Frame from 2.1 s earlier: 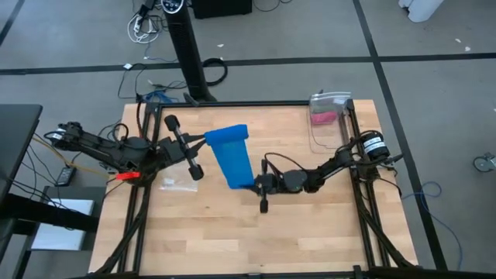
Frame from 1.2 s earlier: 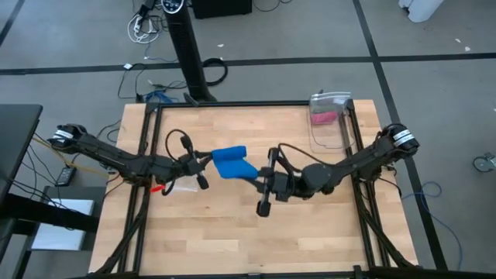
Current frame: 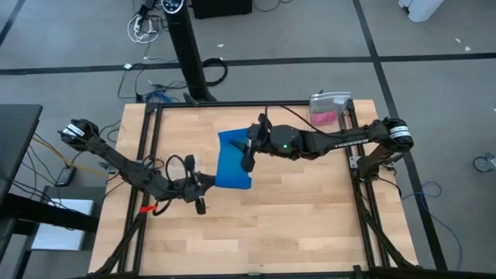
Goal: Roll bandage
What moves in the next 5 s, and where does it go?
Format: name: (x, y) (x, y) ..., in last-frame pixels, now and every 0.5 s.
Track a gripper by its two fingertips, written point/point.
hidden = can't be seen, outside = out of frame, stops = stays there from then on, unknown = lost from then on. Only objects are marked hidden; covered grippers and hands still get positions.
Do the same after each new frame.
blue bandage: (234, 160) (235, 172) (235, 185) (236, 194) (236, 196) (234, 189) (230, 174) (232, 167) (233, 155) (237, 159) (239, 162)
robot's left gripper: (222, 179)/(222, 179) (221, 184)/(221, 184) (223, 184)/(223, 184) (226, 188)/(226, 188) (228, 191)/(228, 191) (223, 178)/(223, 179) (218, 166)/(218, 167) (218, 158)/(218, 158) (214, 140)/(214, 140) (226, 141)/(226, 141) (231, 155)/(231, 156)
robot's right gripper: (229, 141)/(232, 132) (227, 141)/(232, 130) (233, 147)/(236, 135) (260, 163)/(261, 155) (270, 181)/(270, 173) (263, 188)/(263, 179) (252, 188)/(252, 178) (243, 185)/(243, 174) (242, 185)/(242, 184) (235, 192)/(235, 192) (236, 170)/(236, 170)

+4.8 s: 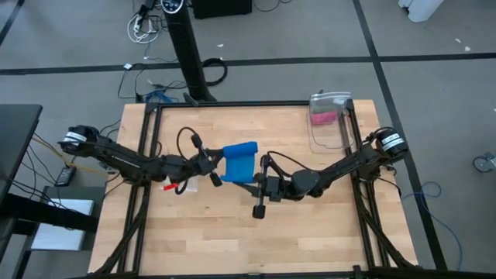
blue bandage: (239, 161) (239, 164) (241, 174) (242, 182) (241, 187) (238, 182) (237, 178) (238, 170) (239, 170) (239, 165) (241, 160)
robot's left gripper: (229, 149)/(230, 149) (231, 163)/(231, 164) (232, 176)/(232, 176) (232, 180)/(232, 180) (232, 183)/(232, 183) (228, 174)/(228, 175) (228, 173)/(228, 173) (228, 165)/(228, 166) (228, 164)/(228, 164) (228, 160)/(228, 160) (230, 153)/(230, 153)
robot's right gripper: (234, 181)/(234, 181) (234, 157)/(234, 157) (234, 161)/(236, 154) (247, 158)/(251, 147) (268, 182)/(268, 173) (265, 190)/(266, 179) (259, 186)/(260, 171) (252, 183)/(253, 168) (245, 172)/(246, 160) (239, 169)/(239, 168) (239, 174)/(239, 174)

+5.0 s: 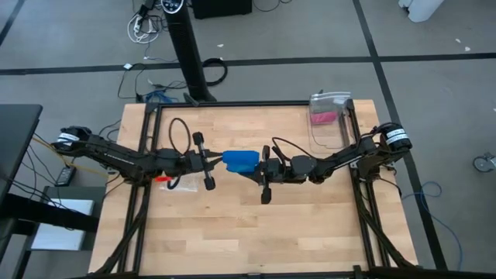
blue bandage: (241, 160) (244, 159) (244, 159) (241, 162) (243, 177) (245, 177) (248, 181) (247, 189) (243, 182) (239, 175) (238, 172)
robot's left gripper: (230, 153)/(230, 153) (235, 158)/(235, 158) (234, 162)/(234, 162) (232, 167)/(232, 167) (235, 177)/(235, 177) (236, 176)/(236, 176) (239, 179)/(239, 179) (239, 186)/(239, 186) (233, 179)/(233, 179) (228, 170)/(228, 171) (226, 167)/(226, 167)
robot's right gripper: (239, 174)/(239, 174) (240, 168)/(240, 166) (240, 169)/(241, 162) (240, 166)/(243, 160) (243, 170)/(246, 164) (243, 175)/(246, 168) (243, 180)/(246, 173) (246, 185)/(248, 176) (247, 189)/(248, 180) (259, 182)/(261, 174) (251, 186)/(252, 174)

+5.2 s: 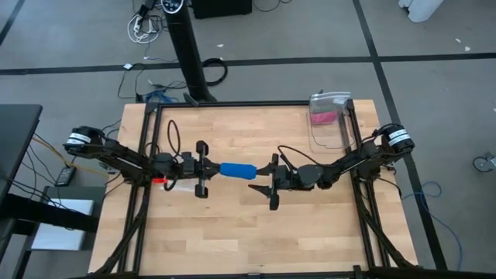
blue bandage: (238, 170) (238, 166) (239, 164) (244, 172) (249, 179) (252, 184) (253, 185) (252, 186) (252, 188) stops
robot's left gripper: (226, 167)/(226, 167) (226, 163)/(226, 163) (228, 158)/(228, 159) (237, 169)/(238, 169) (240, 182)/(240, 182) (240, 183)/(241, 183) (240, 183)/(240, 183) (239, 181)/(239, 181) (234, 177)/(235, 181) (232, 178)/(233, 182) (243, 184)/(244, 188)
robot's right gripper: (248, 185)/(249, 173) (246, 174)/(247, 167) (247, 177)/(247, 177) (247, 176)/(247, 176) (256, 184)/(256, 184) (260, 188)/(261, 187) (249, 181)/(249, 180) (247, 179)/(247, 179) (247, 180)/(247, 180) (247, 190)/(247, 190) (249, 194)/(249, 194)

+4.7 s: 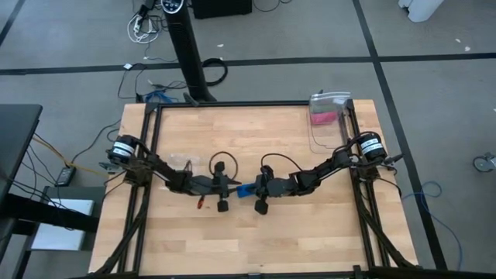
empty clear plastic bag: (181, 172) (181, 172) (181, 172) (181, 172) (182, 171) (183, 169) (184, 168) (190, 167) (220, 164) (247, 157) (253, 153)
robot's left gripper: (241, 183)/(242, 187) (242, 184)/(242, 188) (240, 183)/(240, 187) (210, 189)/(210, 193) (180, 187)/(181, 194) (179, 182)/(180, 189) (183, 180)/(184, 186) (192, 180)/(192, 180) (225, 167)/(225, 167) (246, 157)/(246, 157) (245, 153)/(245, 153)
robot's right gripper: (248, 191)/(248, 191) (249, 197)/(249, 196) (248, 194)/(248, 192) (248, 195)/(249, 192) (248, 195)/(249, 192) (248, 195)/(249, 192) (248, 195)/(249, 192) (249, 197)/(249, 195) (247, 191)/(248, 186) (248, 183)/(250, 176) (248, 164)/(248, 158)

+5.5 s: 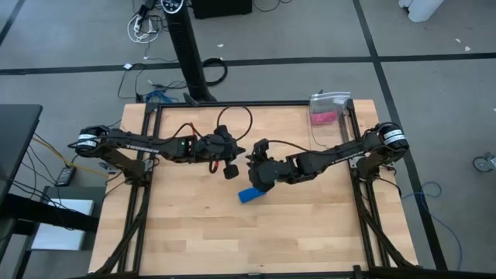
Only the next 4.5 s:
empty clear plastic bag: (251, 150) (252, 145) (253, 140) (252, 136) (252, 132) (253, 134) (253, 135) (251, 129) (251, 135) (250, 140)
robot's left gripper: (245, 150)/(245, 150) (247, 149)/(247, 149) (250, 147)/(250, 147) (250, 145)/(250, 145) (250, 142)/(250, 142) (250, 141)/(250, 141) (250, 141)/(250, 141) (250, 141)/(250, 141) (248, 139)/(248, 139) (246, 140)/(247, 146)
robot's right gripper: (247, 162)/(246, 156) (249, 153)/(248, 148) (253, 155)/(252, 150) (251, 158)/(250, 153) (254, 151)/(253, 147) (255, 149)/(255, 149) (250, 154)/(248, 150) (253, 144)/(253, 144) (254, 157)/(254, 157) (254, 157)/(254, 157)

